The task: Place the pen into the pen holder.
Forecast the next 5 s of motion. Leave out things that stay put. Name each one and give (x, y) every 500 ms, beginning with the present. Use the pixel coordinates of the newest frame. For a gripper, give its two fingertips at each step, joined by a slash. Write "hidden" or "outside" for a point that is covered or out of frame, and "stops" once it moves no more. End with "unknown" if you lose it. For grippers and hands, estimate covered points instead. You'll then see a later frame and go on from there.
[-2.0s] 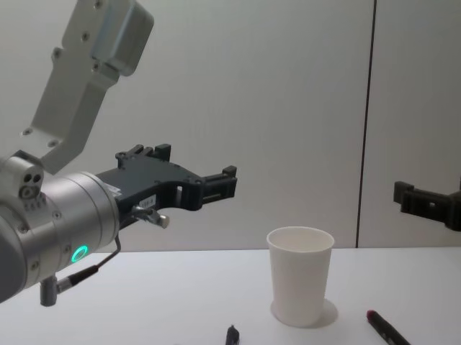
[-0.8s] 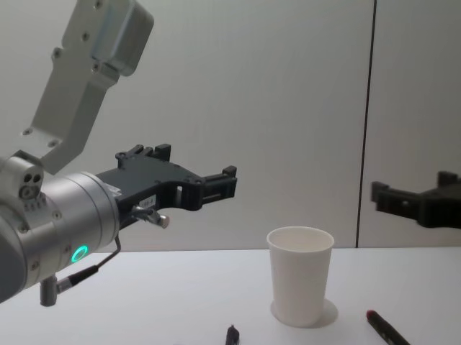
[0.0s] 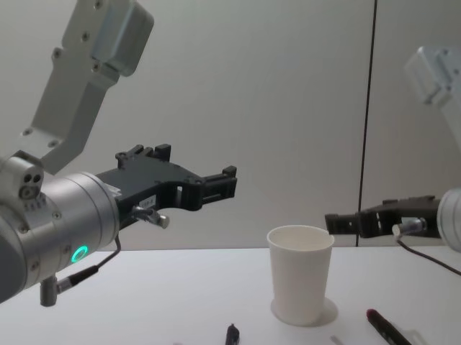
black marker with red ends: (390, 333) (390, 333) (390, 333) (390, 333) (390, 333) (390, 333) (390, 333) (390, 333) (388, 334) (391, 327) (388, 292)
right gripper: (330, 222)/(388, 208) (343, 248)/(396, 234) (357, 272)/(406, 257) (351, 292)/(399, 276) (342, 304)/(390, 286) (343, 309)/(390, 293) (347, 315)/(392, 299) (356, 319)/(384, 308) (364, 318)/(373, 313) (360, 302)/(369, 297) (353, 259)/(362, 254)

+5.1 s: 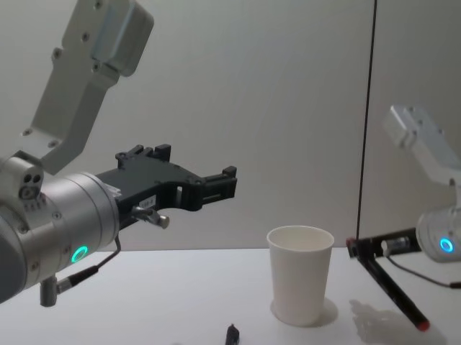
black marker with red ends: (387, 284) (373, 227) (353, 177) (327, 144) (307, 148) (299, 164) (298, 179) (296, 194) (293, 214) (286, 257) (285, 257)
right gripper: (351, 249)/(360, 244) (342, 192)/(352, 188) (328, 141)/(339, 137) (307, 107)/(320, 103) (290, 111)/(303, 106) (283, 127)/(296, 123) (281, 142)/(294, 138) (279, 157)/(292, 153) (277, 168)/(294, 163) (268, 175)/(305, 169) (267, 170)/(317, 161)

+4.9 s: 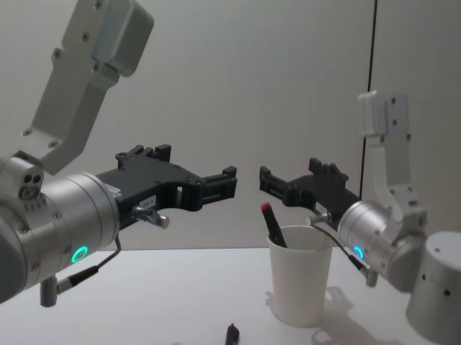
left gripper: (164, 151)/(230, 173) (164, 151)/(230, 173) (164, 151)/(230, 173) (164, 151)/(230, 173) (164, 153)/(230, 175) (164, 155)/(230, 177) (164, 157)/(230, 179) (154, 186)/(222, 205) (154, 229)/(221, 247) (167, 274)/(235, 293) (171, 298)/(239, 315)
right gripper: (264, 173)/(314, 165) (277, 155)/(327, 148) (303, 152)/(353, 144) (339, 164)/(389, 154) (359, 172)/(409, 159) (375, 178)/(425, 163) (391, 183)/(442, 167) stops

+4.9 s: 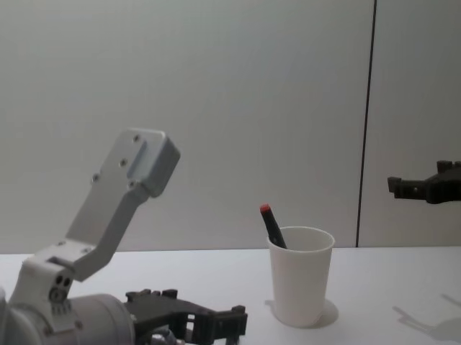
black and silver click pen: (232, 337) (232, 337) (232, 337) (232, 337) (232, 337) (232, 337) (232, 337) (233, 338) (245, 340) (242, 339) (225, 309)
left gripper: (171, 295)/(239, 313) (173, 310)/(240, 326) (176, 325)/(242, 340) (183, 337)/(248, 344) (188, 344)/(255, 344) (188, 344)/(254, 344) outside outside outside outside outside

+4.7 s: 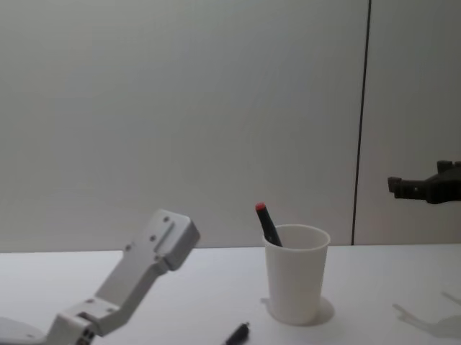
black and silver click pen: (236, 338) (218, 290) (201, 243) (212, 193) (254, 169) (302, 172) (339, 183) (353, 188) (357, 189) (361, 190) (362, 190)
left gripper: outside outside (170, 250)/(184, 254) (184, 211)/(197, 215) (222, 187)/(234, 196) (266, 191)/(277, 202) (301, 202)/(312, 214) (314, 206)/(326, 219) (318, 207)/(330, 220) (321, 208)/(333, 221) (322, 208)/(334, 221)
right gripper: (393, 184)/(443, 167) (393, 184)/(443, 167) (393, 184)/(443, 167) (393, 184)/(443, 167) (393, 184)/(443, 167) (393, 184)/(443, 167) (393, 184)/(443, 167) (396, 181)/(445, 166) (402, 176)/(448, 165) (409, 171)/(450, 163) (413, 172)/(446, 167)

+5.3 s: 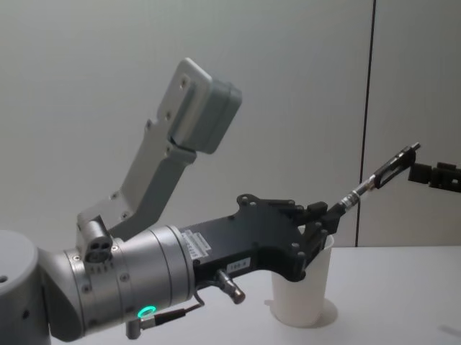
black and silver click pen: (362, 190) (362, 190) (362, 190) (362, 190) (362, 190) (362, 190) (362, 190) (362, 190) (362, 190) (362, 190) (394, 218)
left gripper: (322, 208)/(334, 221) (322, 208)/(334, 221) (322, 208)/(334, 221) (322, 208)/(334, 221) (322, 208)/(334, 221) (322, 208)/(334, 221) (322, 208)/(334, 221) (322, 208)/(334, 221) (322, 208)/(334, 221) (322, 208)/(334, 221) (318, 205)/(345, 226)
right gripper: (413, 172)/(441, 170) (416, 176)/(434, 175) (423, 181)/(434, 178) (424, 155)/(430, 166) (405, 148)/(408, 170) (384, 158)/(385, 184) (374, 159)/(375, 188) (372, 153)/(375, 185) (372, 153)/(378, 175) (377, 158)/(380, 169) (377, 159)/(380, 170)

